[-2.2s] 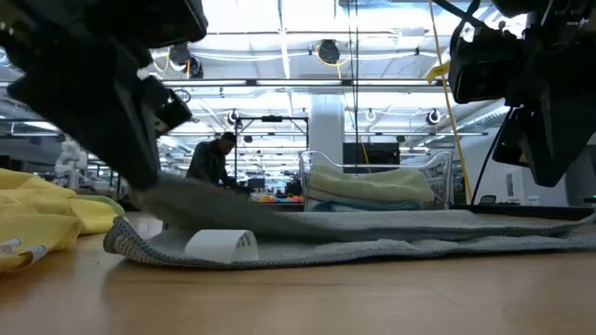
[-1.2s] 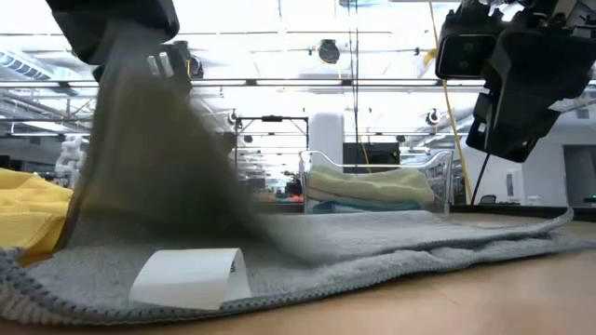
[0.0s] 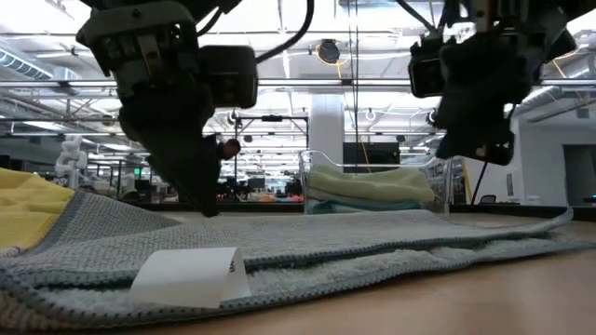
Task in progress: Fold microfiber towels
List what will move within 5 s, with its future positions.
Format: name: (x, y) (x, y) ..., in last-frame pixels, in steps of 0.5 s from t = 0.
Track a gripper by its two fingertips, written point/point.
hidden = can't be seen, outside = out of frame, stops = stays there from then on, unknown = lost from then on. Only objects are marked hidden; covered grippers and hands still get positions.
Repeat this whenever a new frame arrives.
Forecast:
gray microfiber towel: (261, 256) (261, 256) (384, 246) (447, 240) (447, 240) (447, 240) (447, 240) (447, 240) (447, 236) (447, 231) (445, 227)
robot's left gripper: (210, 216)/(207, 205) (251, 158)/(257, 143) (264, 140)/(272, 122) (259, 140)/(274, 117) (284, 154)/(306, 122) (318, 64)/(339, 6) (361, 32)/(375, 0) (345, 67)/(349, 43) (316, 81)/(315, 57) (309, 91)/(313, 67) (353, 39)/(371, 10)
robot's right gripper: (438, 127)/(442, 151) (445, 212)/(445, 213) (541, 231)/(541, 231) (515, 172)/(515, 172) (572, 132)/(573, 133) outside outside outside outside (581, 201)/(582, 202) (556, 135)/(556, 135)

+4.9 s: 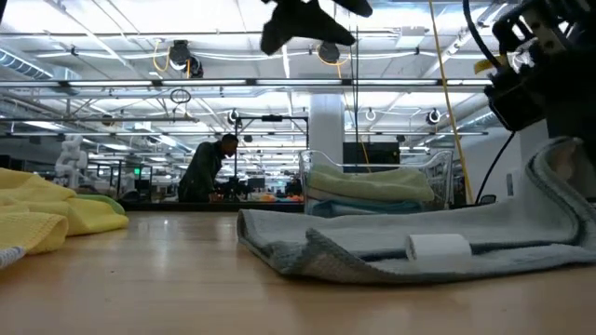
gray microfiber towel: (447, 228) (438, 225) (428, 221) (417, 221) (433, 197) (441, 187) (444, 186) (446, 184) (447, 190) (436, 169) (396, 118)
robot's left gripper: (355, 43)/(370, 16) (412, 40)/outside (461, 102)/(520, 50) (470, 135)/(502, 113) (528, 83)/(530, 82) (550, 33)/(553, 30) (557, 19)/(560, 16) (555, 21)/(558, 18) (527, 50)/(550, 24) (521, 35)/(524, 31) outside
robot's right gripper: (560, 142)/(560, 142) (507, 102)/(508, 102) (483, 104)/(483, 104) (464, 102)/(464, 102) (523, 17)/(527, 63) outside/(594, 65) outside/(586, 143) outside outside outside outside

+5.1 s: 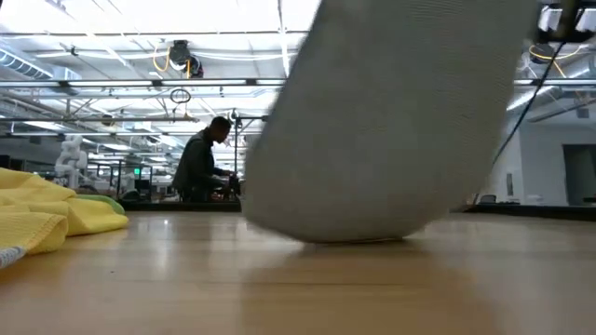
gray microfiber towel: (386, 107) (367, 83) (410, 115) (424, 160) (400, 193) (400, 189) (409, 158) (393, 195) (378, 216) stops
robot's left gripper: outside outside (412, 37)/(412, 35) (379, 83)/(381, 80) (349, 152)/(349, 152) (332, 157)/(333, 156) (365, 24)/(366, 22) (327, 154)/(328, 154) (290, 184)/(298, 184) (292, 125)/(308, 114) (301, 216)/(311, 215)
robot's right gripper: outside outside (545, 53)/(545, 53) (465, 104)/(465, 104) (428, 155)/(428, 155) (441, 149)/(442, 150) (539, 40)/(539, 40) (428, 159)/(429, 159) (410, 155)/(416, 164) (402, 97)/(401, 110) (399, 196)/(399, 196)

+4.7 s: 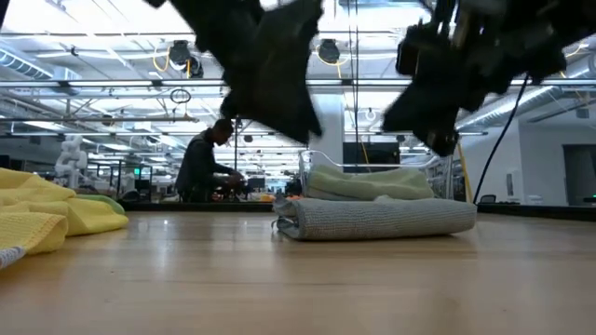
gray microfiber towel: (376, 219) (381, 221) (381, 221) (381, 221) (380, 221) (384, 207) (402, 177) (421, 169) (421, 167) (392, 130) (372, 112)
robot's left gripper: (311, 141)/(324, 131) (302, 205)/(310, 203) (321, 70)/(328, 51) (347, 163)/(363, 157) (335, 226)/(340, 240) (352, 193)/(352, 194) (371, 126)/(372, 126) (387, 111)/(387, 109) (372, 110)/(379, 96) (291, 66)/(304, 44) (279, 75)/(294, 53)
robot's right gripper: (385, 119)/(385, 126) (413, 216)/(413, 216) (433, 118)/(432, 122) (481, 110)/(468, 134) (464, 116)/(452, 141) (459, 103)/(437, 129) (461, 89)/(422, 126) (419, 140)/(401, 162) (411, 145)/(410, 146) (379, 91)/(379, 91) (365, 97)/(365, 97)

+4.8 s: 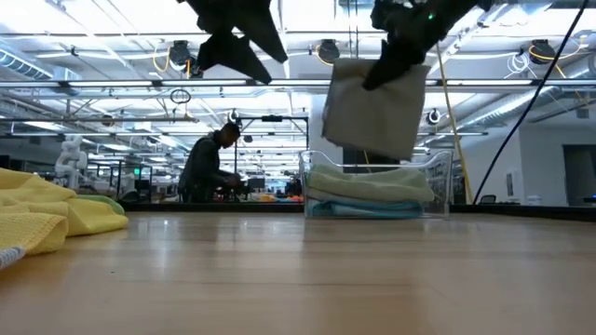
gray microfiber towel: (374, 107) (369, 119) (364, 131) (359, 143) (367, 155) (365, 161) (363, 158) (363, 158) (359, 157) stops
robot's left gripper: (271, 82)/(285, 61) (290, 63)/(304, 53) (305, 82)/(315, 77) (334, 94)/(344, 83) (323, 108)/(334, 98) (323, 106)/(335, 96) (338, 140)/(348, 133) (340, 134)/(350, 129) (340, 143)/(342, 142) (333, 146)/(333, 146) (328, 153)/(330, 152)
robot's right gripper: (365, 86)/(365, 86) (358, 106)/(358, 106) (347, 126)/(347, 126) (350, 134)/(350, 134) (364, 152)/(364, 152) (355, 155)/(356, 156) (357, 151)/(357, 151) (356, 151)/(356, 151) (352, 148)/(352, 148) (383, 145)/(383, 152) (383, 151)/(383, 152)

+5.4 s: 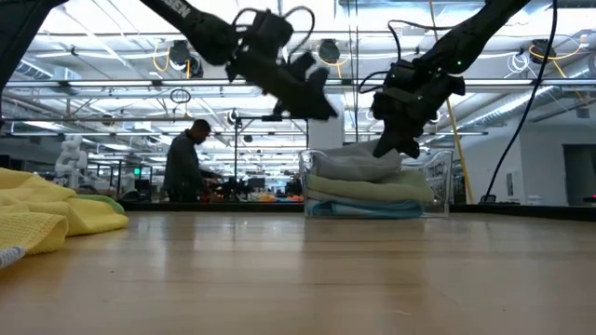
gray microfiber towel: (356, 163) (357, 164) (356, 165) (357, 170) (359, 175) (361, 173) (361, 174) (356, 174) stops
robot's left gripper: (329, 121)/(338, 117) (343, 143)/(348, 142) (332, 153)/(335, 153) (315, 104)/(319, 103) (302, 90)/(306, 89) (308, 89)/(313, 87) (312, 86)/(317, 83) (295, 88)/(300, 84) (191, 125)/(196, 119) (85, 189)/(99, 184) (107, 220)/(107, 219)
robot's right gripper: (376, 154)/(377, 156) (375, 152)/(377, 157) (373, 125)/(378, 134) (345, 158)/(346, 159) (341, 180)/(341, 180) (355, 146)/(355, 146) (380, 162)/(380, 162) (373, 180)/(373, 180) (370, 126)/(370, 126) (375, 61)/(375, 61) (368, 16)/(368, 16)

